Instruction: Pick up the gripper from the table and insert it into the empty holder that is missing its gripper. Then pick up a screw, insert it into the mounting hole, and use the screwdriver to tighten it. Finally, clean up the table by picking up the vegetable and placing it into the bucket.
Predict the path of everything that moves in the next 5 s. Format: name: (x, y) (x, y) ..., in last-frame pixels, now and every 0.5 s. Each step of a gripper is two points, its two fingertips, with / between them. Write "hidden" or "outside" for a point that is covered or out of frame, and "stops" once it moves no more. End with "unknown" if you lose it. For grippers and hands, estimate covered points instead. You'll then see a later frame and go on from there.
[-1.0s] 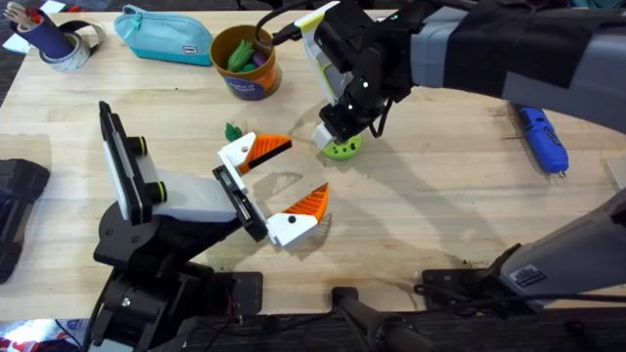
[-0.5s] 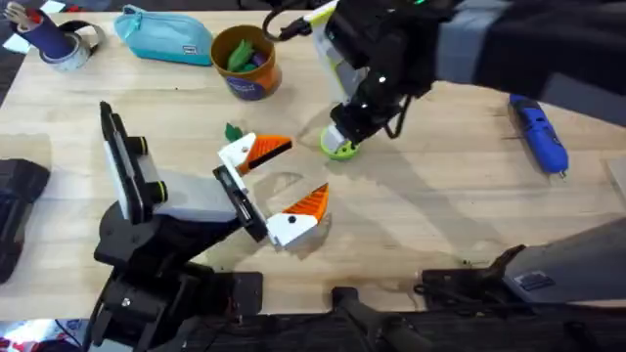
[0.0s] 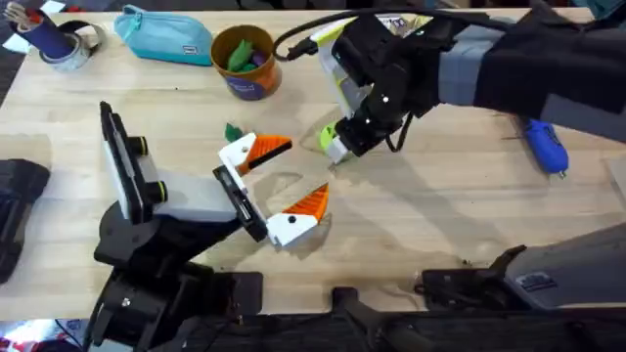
robot's right gripper: (341, 154)/(357, 143) (342, 154)/(357, 143) (351, 148)/(351, 148) (357, 150)/(357, 150) (342, 103)/(342, 103) (262, 110)/(262, 110) (251, 135)/(251, 135) (247, 143)/(247, 143) (249, 147)/(249, 147) (247, 149)/(247, 149) (242, 143)/(242, 143)

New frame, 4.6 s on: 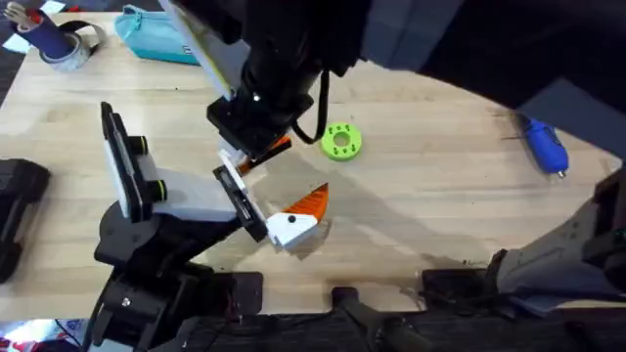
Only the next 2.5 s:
robot's right gripper: (246, 149)/(246, 149) (242, 143)/(242, 143) (242, 145)/(242, 145) (244, 145)/(244, 145) (243, 150)/(243, 150) (240, 153)/(253, 138)

